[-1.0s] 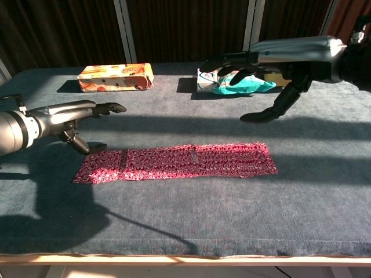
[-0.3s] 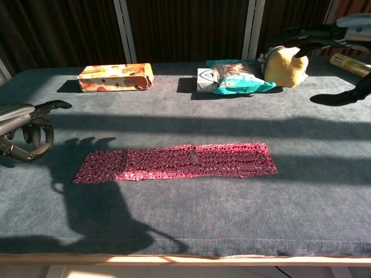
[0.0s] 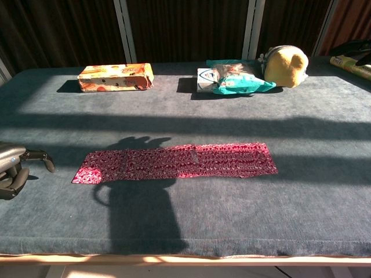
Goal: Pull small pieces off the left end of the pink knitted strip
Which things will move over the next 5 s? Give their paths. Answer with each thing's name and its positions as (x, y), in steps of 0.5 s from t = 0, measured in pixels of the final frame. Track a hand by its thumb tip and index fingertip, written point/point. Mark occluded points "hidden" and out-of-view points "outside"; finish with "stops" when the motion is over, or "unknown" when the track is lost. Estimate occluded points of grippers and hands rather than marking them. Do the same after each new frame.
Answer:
red patterned playing card: (92, 168) (92, 168) (92, 168) (85, 166) (70, 162) (54, 156) (56, 157) (56, 157) (55, 157) (53, 158) (52, 158)
red patterned playing card: (98, 166) (98, 166) (98, 166) (98, 166) (98, 166) (98, 166) (98, 166) (95, 167) (79, 175) (49, 192) (34, 202)
left robot hand: (27, 170)/(52, 171) (52, 171)/(82, 147) (66, 180)/(95, 159) (61, 181)/(90, 161) (49, 175)/(75, 158) (40, 166)/(64, 152) (65, 171)/(92, 153) (70, 184)/(98, 164) (50, 195)/(81, 174) (17, 209)/(56, 184) (0, 215)/(45, 185)
right robot hand: (370, 103)/(329, 53) (370, 116)/(329, 78) (370, 117)/(333, 78) (370, 118)/(336, 80) (370, 119)/(336, 81) (370, 119)/(335, 82) (370, 122)/(334, 85) (370, 122)/(337, 84) (370, 122)/(337, 85) (370, 124)/(331, 87) (370, 124)/(328, 87)

